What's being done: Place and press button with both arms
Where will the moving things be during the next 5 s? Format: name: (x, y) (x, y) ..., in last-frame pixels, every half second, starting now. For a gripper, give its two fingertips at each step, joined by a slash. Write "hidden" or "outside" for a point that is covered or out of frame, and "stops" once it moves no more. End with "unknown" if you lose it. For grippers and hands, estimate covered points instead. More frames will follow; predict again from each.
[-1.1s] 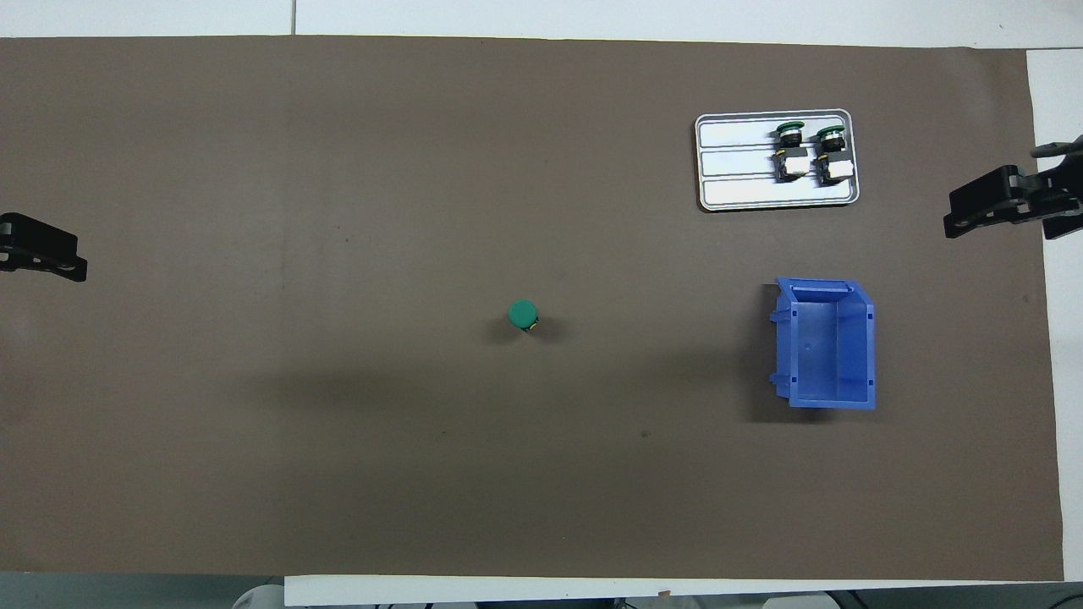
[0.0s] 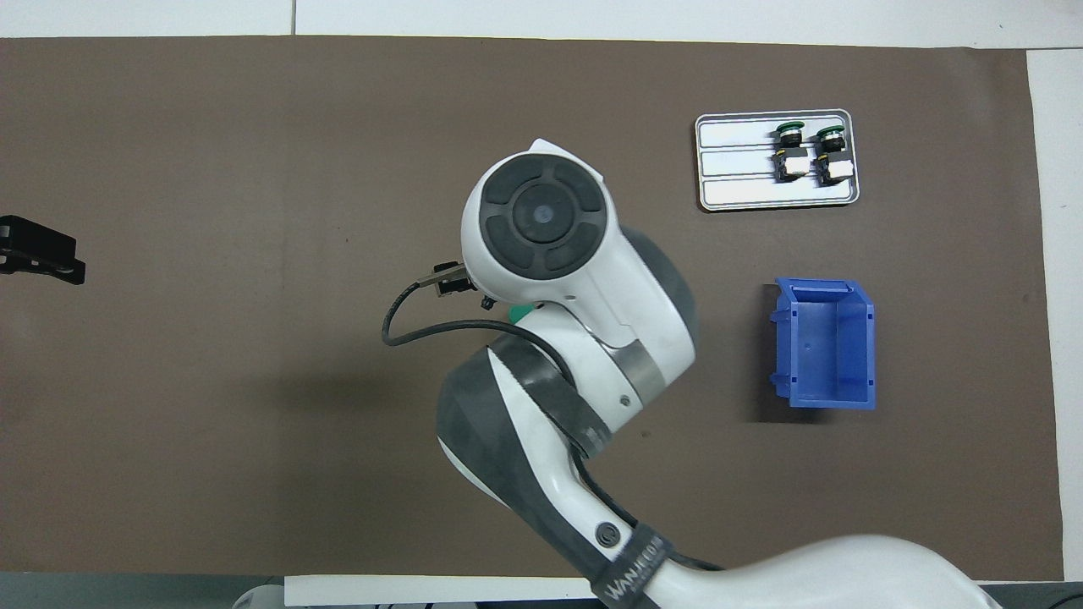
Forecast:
green push button: (525, 316) hidden hidden hidden hidden hidden hidden hidden hidden (829, 320) (829, 320)
robot's right gripper: (542, 259)/(469, 279) (527, 269)/(472, 299) (538, 288)/(489, 320) (532, 308)/(508, 324) (625, 274)/(601, 286) (846, 286)/(820, 295) (854, 306)/(829, 311) (839, 317)/(815, 321) (844, 315)/(812, 320) (903, 282)/(834, 294) (1013, 265)/(921, 280)

